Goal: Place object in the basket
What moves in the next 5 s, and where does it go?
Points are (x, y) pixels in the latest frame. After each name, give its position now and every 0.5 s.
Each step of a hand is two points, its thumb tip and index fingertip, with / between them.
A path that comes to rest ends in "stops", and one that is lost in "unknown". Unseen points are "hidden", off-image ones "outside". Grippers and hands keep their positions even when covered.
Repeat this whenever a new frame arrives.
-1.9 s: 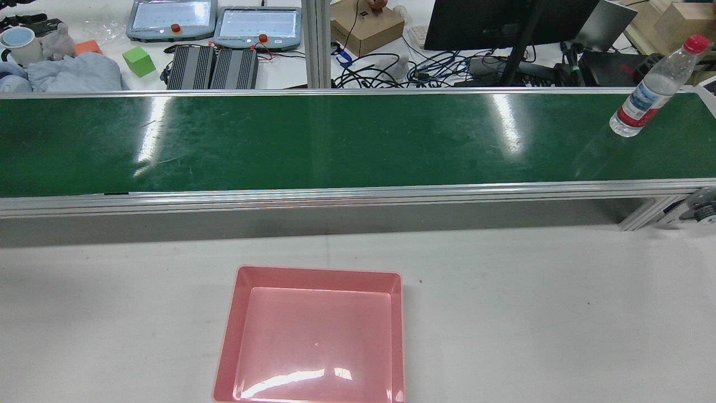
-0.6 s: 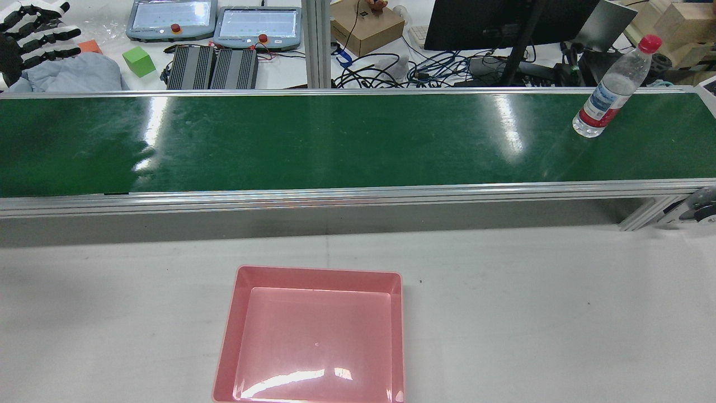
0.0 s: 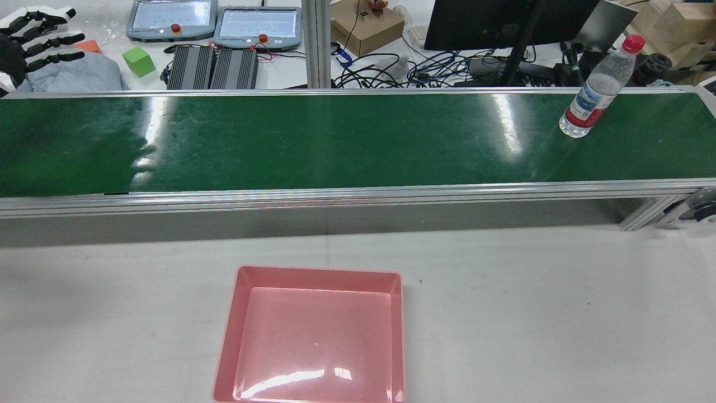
clear water bottle with red cap: (599, 90) (576, 90) (563, 90) (545, 89) (527, 88) (513, 88) (500, 88) (484, 88) (462, 88) (444, 88) (429, 88)
five-fingered robot hand: (13, 90)/(74, 12) (8, 87)/(69, 11) (3, 84)/(64, 5) (0, 82)/(62, 2) (0, 82)/(62, 1) (0, 81)/(60, 0) stops

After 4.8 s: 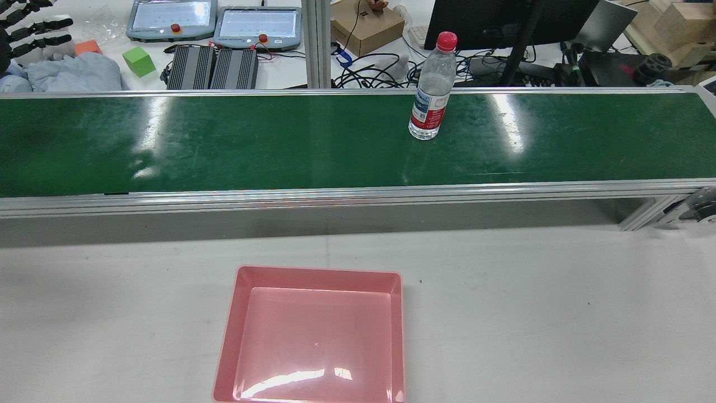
clear water bottle with red cap: (433, 88) (420, 88) (407, 88) (388, 88) (367, 88) (354, 88) (337, 88) (313, 88) (301, 88) (286, 89) (260, 90)
five-fingered robot hand: (0, 81)/(56, 0) (0, 81)/(56, 0) (0, 81)/(56, 0) (0, 81)/(57, 0) (0, 82)/(59, 0) (0, 81)/(56, 0) (0, 79)/(47, 0) (43, 89)/(89, 11) (79, 95)/(127, 19) (113, 86)/(144, 16) (166, 75)/(172, 14)

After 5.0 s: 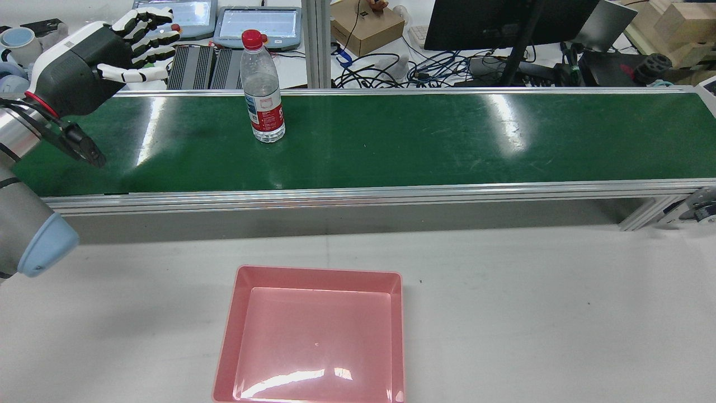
clear water bottle with red cap: (262, 90) (243, 90) (223, 90) (204, 90) (184, 89) (170, 87) (171, 88) (197, 108) (230, 159) (241, 218) (217, 259)
five-fingered robot hand: (166, 74)/(171, 13) (166, 84)/(178, 21) (167, 95)/(185, 28) (168, 105)/(193, 35) (175, 102)/(201, 39) (183, 96)/(200, 52) (181, 103)/(199, 79) (208, 127)/(230, 99) (249, 185)/(268, 143) (280, 263)/(288, 190) (234, 271)/(304, 190)

